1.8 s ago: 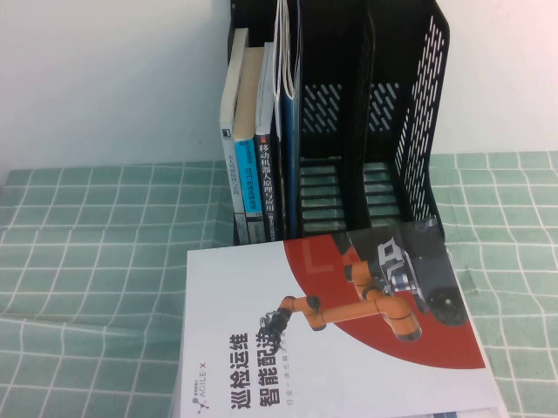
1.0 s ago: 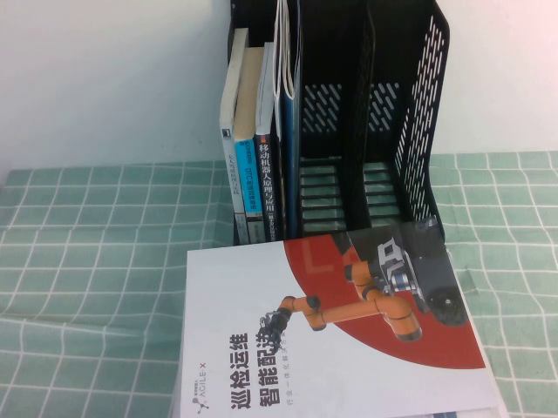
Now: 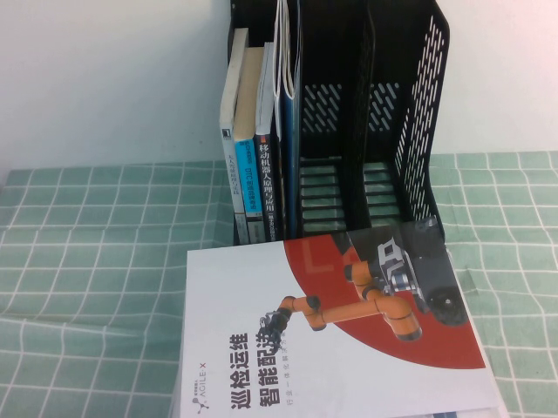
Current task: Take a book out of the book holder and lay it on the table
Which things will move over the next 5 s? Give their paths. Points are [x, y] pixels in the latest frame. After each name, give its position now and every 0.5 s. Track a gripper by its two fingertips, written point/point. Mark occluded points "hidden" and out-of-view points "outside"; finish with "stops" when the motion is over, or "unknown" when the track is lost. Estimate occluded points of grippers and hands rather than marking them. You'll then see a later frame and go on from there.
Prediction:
robot's left gripper: outside outside outside outside outside outside outside outside outside outside [83, 185]/[83, 185]

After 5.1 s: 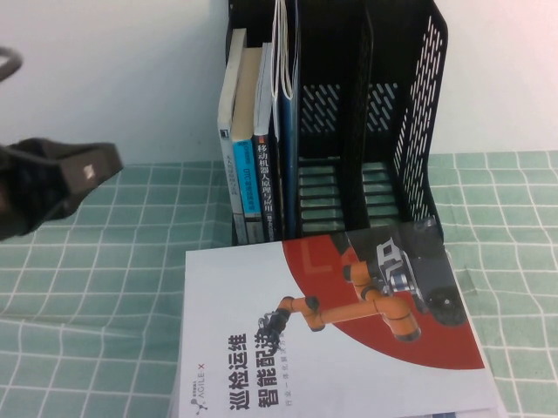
robot's left gripper: [115, 159]/[115, 159] [269, 120]/[269, 120] [329, 129]/[329, 129] [338, 157]/[338, 157] [298, 131]/[298, 131] [313, 160]/[313, 160] [317, 174]/[317, 174] [314, 165]/[314, 165] [276, 100]/[276, 100] [282, 112]/[282, 112] [281, 113]/[281, 113]
robot's right gripper: outside [526, 232]/[526, 232] [466, 163]/[466, 163] [374, 248]/[374, 248] [404, 207]/[404, 207] [438, 149]/[438, 149] outside [439, 235]/[439, 235] [395, 193]/[395, 193] [370, 266]/[374, 259] [400, 227]/[413, 215]

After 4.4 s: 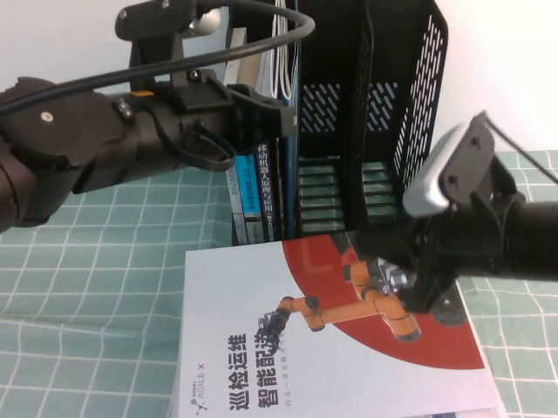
blue brochure: [291, 117] [291, 117] [291, 117] [291, 117] [288, 116] [285, 116] [290, 114] [300, 114] [305, 113] [305, 113] [310, 115]
robot's left gripper: [280, 109]/[280, 109] [280, 110]/[281, 110] [273, 143]/[273, 143] [298, 135]/[298, 135] [266, 103]/[266, 103] [265, 104]/[265, 104] [262, 106]/[262, 106] [264, 111]/[264, 111] stops
robot's right gripper: [358, 238]/[360, 234] [411, 242]/[419, 233] [364, 188]/[383, 166] [333, 215]/[349, 191] [310, 181]/[328, 153] [268, 149]/[288, 127] [273, 151]/[291, 134] [299, 137]/[317, 121] [308, 145]/[325, 128] [320, 134]/[338, 117] [312, 163]/[323, 153]

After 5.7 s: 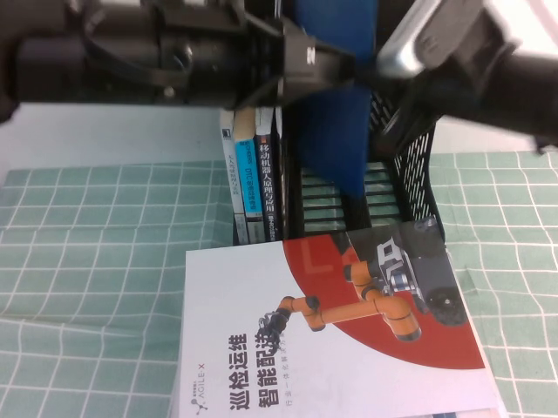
blue brochure: [333, 71] [384, 17] [368, 100] [336, 221] [334, 255] [331, 280] [345, 304] [345, 304] [342, 308] [328, 317] [328, 317]
robot's left gripper: [346, 65]/[346, 65] [240, 31]/[240, 32] [126, 171]/[126, 171] [191, 332]/[191, 332] [209, 307]/[209, 307] [209, 307]/[209, 307] [215, 303]/[215, 303] [222, 333]/[222, 333] [224, 354]/[224, 355] [222, 357]/[222, 357] [133, 195]/[133, 195]
robot's right gripper: [353, 66]/[357, 61] outside [454, 177]/[455, 173] [443, 281]/[444, 278] [405, 301]/[405, 298] [357, 341]/[357, 333] [322, 399]/[314, 338] [483, 232]/[484, 231] [474, 281]/[474, 281] [505, 314]/[505, 314] outside

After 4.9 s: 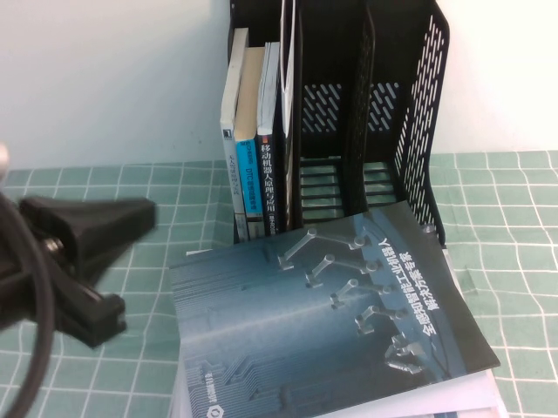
robot's left gripper: [157, 211]/[157, 211] [123, 254]/[124, 254] [56, 232]/[56, 232] [72, 247]/[72, 247] outside outside outside stops

